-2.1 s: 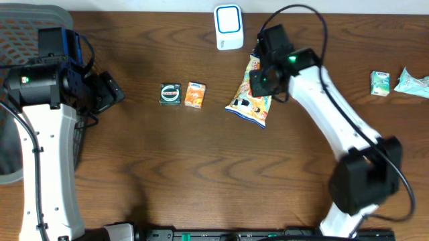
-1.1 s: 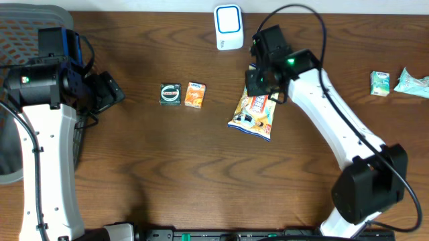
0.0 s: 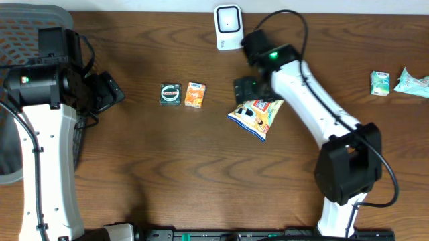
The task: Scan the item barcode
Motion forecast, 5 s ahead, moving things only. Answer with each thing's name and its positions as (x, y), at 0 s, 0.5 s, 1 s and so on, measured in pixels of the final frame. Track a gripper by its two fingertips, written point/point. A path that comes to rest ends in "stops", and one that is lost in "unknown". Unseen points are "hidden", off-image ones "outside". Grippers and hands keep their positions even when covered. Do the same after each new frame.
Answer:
yellow snack bag: (263, 102) (263, 104) (264, 107) (263, 108) (259, 107) (256, 111) (256, 122) (256, 129) (258, 130) (259, 132) (259, 134)
right gripper: (241, 99)/(278, 96) (239, 115)/(273, 111) (248, 122)/(274, 110) (245, 118)/(271, 108) (249, 114)/(263, 109) (253, 114)/(260, 113) (259, 121)/(265, 124) (269, 124)/(274, 127) (269, 122)/(273, 123) (253, 126)/(265, 125) (252, 133)/(273, 130)

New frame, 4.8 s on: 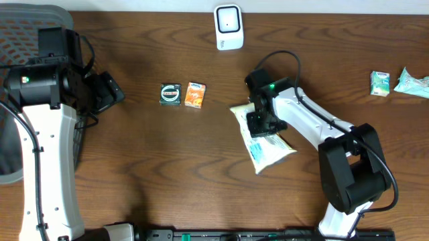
yellow snack bag: (261, 135) (256, 132) (251, 129) stops
right gripper: (253, 133)/(275, 129) (251, 133)/(270, 130) (250, 133)/(266, 131) (248, 134)/(261, 133) (245, 137)/(260, 135) (249, 133)/(263, 131) (245, 117)/(264, 116) (246, 104)/(278, 103) (251, 110)/(288, 108) (257, 119)/(295, 118) (239, 125)/(278, 120)

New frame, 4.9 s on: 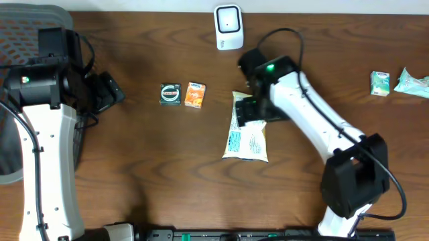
yellow snack bag: (249, 127) (249, 127) (249, 127) (249, 127) (249, 127) (247, 119) (243, 107) (236, 103) (232, 111) (231, 116) (231, 116)
right gripper: (241, 123)/(280, 119) (231, 132)/(269, 123) (221, 141)/(257, 126) (236, 129)/(271, 121) (243, 125)/(273, 126) (242, 120)/(263, 124) (245, 109)/(252, 112) (242, 102)/(246, 105) (240, 102)/(244, 106) (238, 101)/(245, 106) (235, 97)/(248, 103)

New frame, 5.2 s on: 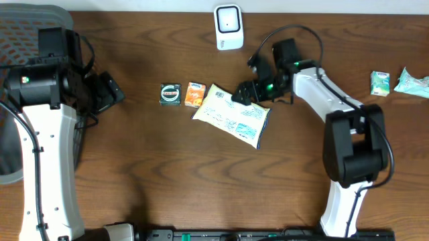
yellow snack bag: (231, 116) (229, 114) (226, 111) (226, 108) (221, 135) (221, 135) (220, 134) (220, 133) (219, 132) (232, 117) (236, 121)
small orange pack: (195, 95) (194, 94) (194, 94) (195, 93) (195, 92) (195, 92) (195, 92) (195, 92) (195, 92) (197, 82) (197, 82)
right gripper: (232, 98)/(246, 104) (233, 103)/(241, 108) (233, 108)/(237, 111) (238, 102)/(246, 107) (232, 122)/(250, 129) (219, 141)/(238, 141) (220, 152)/(237, 121) (217, 155)/(235, 127) (215, 158)/(233, 133) (229, 129)/(236, 121) (235, 124)/(240, 122)

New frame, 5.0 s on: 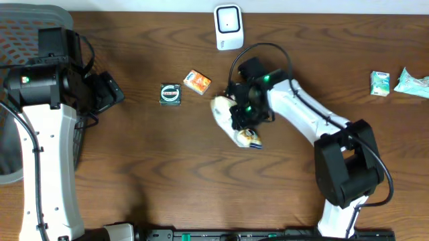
yellow snack bag: (237, 121) (225, 102) (230, 97) (241, 87) (237, 90) (233, 93) (233, 94) (269, 98) (258, 108) (258, 109) (255, 113)
right gripper: (235, 123)/(240, 122) (222, 109)/(228, 110) (227, 102)/(231, 105) (236, 95)/(240, 98) (233, 97)/(237, 100) (229, 100)/(233, 102) (229, 101)/(233, 104) (263, 106)/(269, 104) (250, 117)/(261, 112) (262, 100)/(269, 100) (256, 99)/(263, 99)

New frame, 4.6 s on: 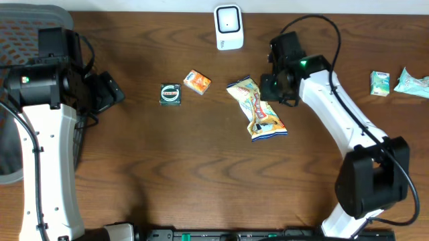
yellow snack bag: (257, 109) (255, 114) (253, 116) (255, 122) (257, 123) (259, 123) stops
right gripper: (264, 97)/(271, 97) (254, 100)/(262, 100) (246, 98)/(254, 99) (238, 112)/(246, 112) (254, 123)/(262, 123) (265, 125)/(278, 124) (266, 113)/(292, 109) (266, 107)/(299, 101) (252, 119)/(284, 110) (243, 133)/(273, 114) (250, 138)/(270, 117)

